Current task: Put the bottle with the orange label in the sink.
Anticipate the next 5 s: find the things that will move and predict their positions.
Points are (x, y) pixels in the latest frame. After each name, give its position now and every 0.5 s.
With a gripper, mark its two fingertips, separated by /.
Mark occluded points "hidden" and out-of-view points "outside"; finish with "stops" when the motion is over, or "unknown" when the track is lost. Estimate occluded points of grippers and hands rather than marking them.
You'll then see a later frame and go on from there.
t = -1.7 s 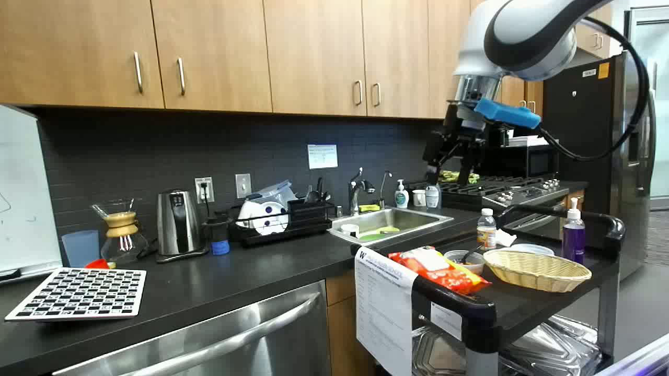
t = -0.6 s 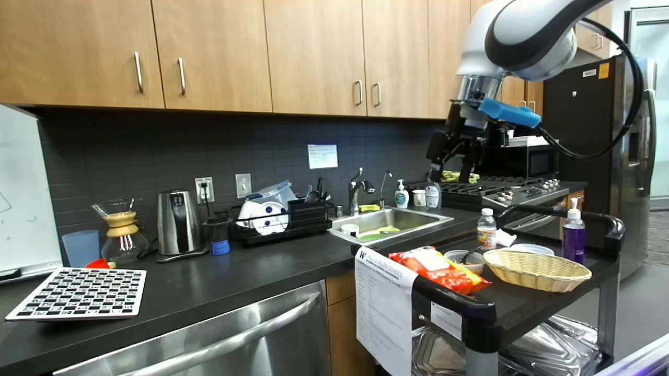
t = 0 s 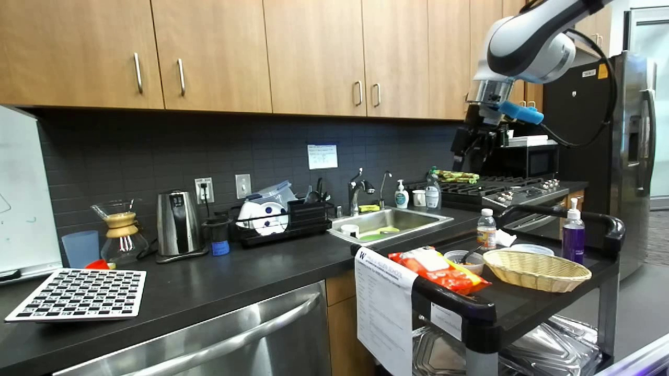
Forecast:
gripper: (473, 173)/(455, 174) (473, 161)/(455, 160) (486, 154)/(466, 155) (487, 152)/(467, 154) (488, 152)/(467, 154) (495, 152)/(475, 153) (506, 155)/(488, 157) (504, 167)/(487, 170) (500, 185)/(485, 188) (499, 198)/(485, 201) (497, 203)/(483, 206)

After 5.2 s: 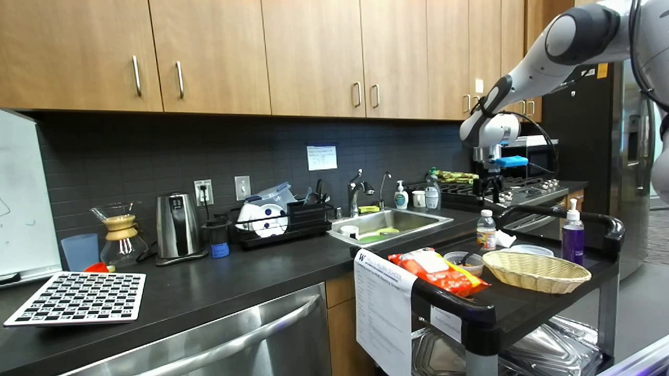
gripper: (496, 203)/(482, 206) (484, 207)/(471, 209) (486, 209)/(473, 210) (493, 211)/(479, 212) (494, 215)/(482, 215) (491, 216)/(486, 217) (489, 212)/(488, 213) (494, 209)/(487, 210) (496, 198)/(484, 200) (493, 198)/(481, 201) (494, 205)/(482, 208)

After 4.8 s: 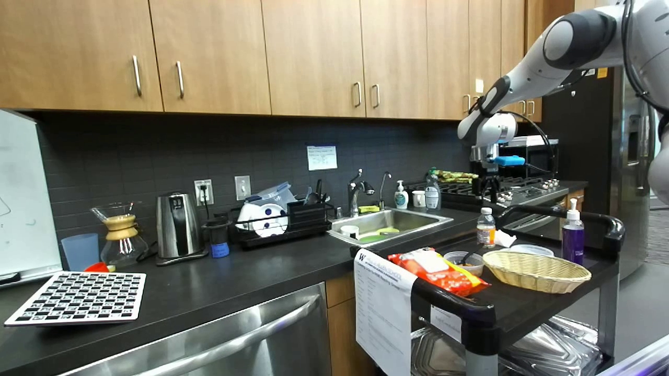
clear bottle with orange label: (486, 229) (486, 229) (486, 229) (486, 229) (487, 226) (494, 211) (509, 196) (529, 189) (520, 182) (493, 166) (489, 165)
gripper: (494, 203)/(481, 206) (494, 207)/(482, 209) (493, 210)/(481, 212) (489, 213)/(484, 214) (489, 211)/(484, 212) (493, 195)/(488, 195) (505, 178)/(499, 178) (522, 173)/(516, 172) (520, 169)/(515, 168) (490, 146)/(487, 147) (486, 146)/(482, 147)

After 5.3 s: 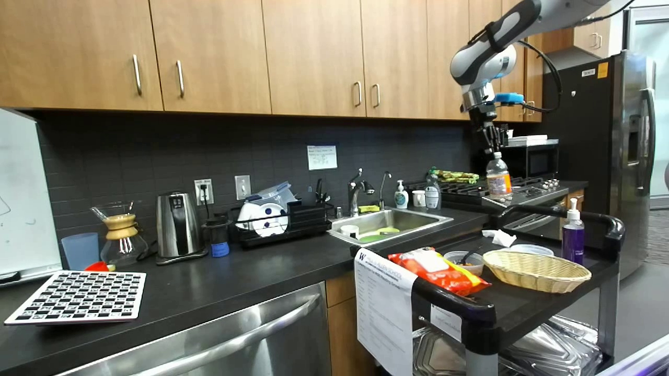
clear bottle with orange label: (499, 178) (475, 186) (453, 169) (459, 171) (498, 186) (528, 185) (519, 179) (477, 171) (440, 148) (450, 165) (490, 180)
gripper: (496, 159)/(492, 161) (478, 169)/(473, 171) (460, 150)/(455, 152) (467, 157)/(462, 158) (499, 170)/(494, 171) (525, 165)/(520, 165) (528, 168)/(522, 168) (479, 156)/(475, 157) (447, 133)/(442, 135) (455, 150)/(452, 152) (488, 163)/(484, 163)

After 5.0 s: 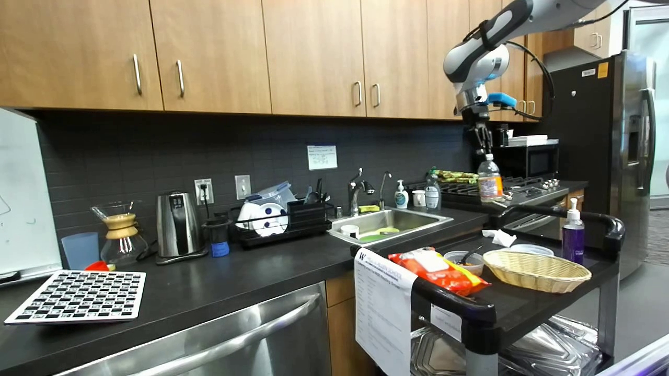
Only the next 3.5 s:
clear bottle with orange label: (490, 180) (509, 175) (489, 178) (439, 187) (416, 197) (414, 207) (422, 216) (429, 226)
gripper: (488, 163)/(484, 163) (511, 155)/(505, 154) (490, 166)/(484, 166) (438, 156)/(433, 159) (428, 144)/(422, 149) stops

